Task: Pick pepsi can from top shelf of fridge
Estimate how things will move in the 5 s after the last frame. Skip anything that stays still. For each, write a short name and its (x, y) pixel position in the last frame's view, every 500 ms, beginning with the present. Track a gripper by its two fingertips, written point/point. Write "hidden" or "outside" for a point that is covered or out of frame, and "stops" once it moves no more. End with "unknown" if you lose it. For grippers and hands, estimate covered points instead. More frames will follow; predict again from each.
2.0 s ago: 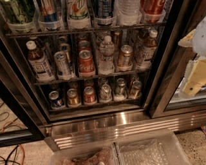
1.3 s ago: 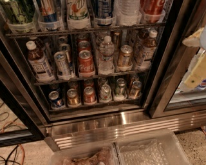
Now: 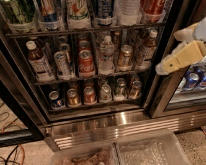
gripper with yellow fingers: (158, 70)/(175, 35) (149, 56)/(177, 26) (143, 53)/(176, 23) (131, 55)/(168, 25) (102, 56)/(146, 27) (85, 57)/(128, 25) (77, 53)/(118, 21) (76, 48)/(114, 15) (83, 46)/(118, 12) (80, 45)/(117, 10) (78, 41)/(114, 9)

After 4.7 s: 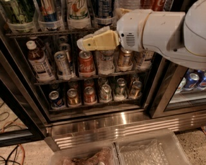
gripper with yellow fingers: (79, 44)/(116, 10) (80, 40)/(114, 10) (85, 36)/(113, 13) (91, 35)/(119, 11) (94, 31)/(122, 7) (91, 28)/(119, 5) (87, 27)/(116, 5) (86, 22)/(115, 2) (86, 20)/(116, 1) (86, 18)/(116, 0) (86, 17)/(116, 0)

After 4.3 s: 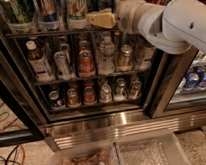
blue pepsi can: (104, 11) (104, 11) (104, 11) (104, 11) (104, 11) (104, 10) (104, 10) (104, 10) (104, 10) (104, 7) (104, 4)
gripper with yellow fingers: (86, 18)/(116, 0) (86, 17)/(116, 0) (86, 16)/(116, 0) (85, 16)/(117, 0) (88, 14)/(116, 1) (92, 11)/(114, 2) (94, 10)/(114, 2) (94, 11)/(114, 2) (94, 10)/(114, 2) (94, 7)/(115, 1) (94, 4)/(115, 0)

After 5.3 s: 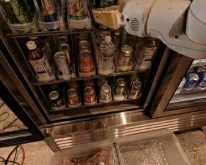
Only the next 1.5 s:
blue pepsi can: (103, 12) (101, 17) (99, 21) (97, 22)
gripper with yellow fingers: (93, 14)/(115, 3) (89, 24)/(115, 6) (86, 29)/(114, 8) (84, 32)/(113, 9)

